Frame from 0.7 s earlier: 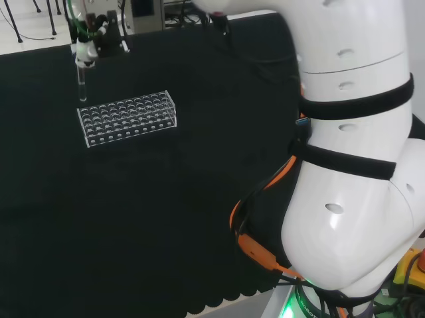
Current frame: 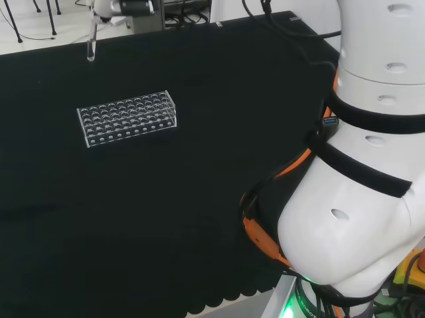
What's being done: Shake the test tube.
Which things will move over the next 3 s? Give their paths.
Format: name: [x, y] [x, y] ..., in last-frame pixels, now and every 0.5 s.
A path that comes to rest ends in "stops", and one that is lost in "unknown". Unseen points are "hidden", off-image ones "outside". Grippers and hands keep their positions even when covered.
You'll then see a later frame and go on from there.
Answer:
clear test tube: [92, 40] [64, 19] [114, 11] [163, 4] [172, 3] [122, 8] [78, 13]
robot's hand: [105, 15] outside outside outside outside outside outside

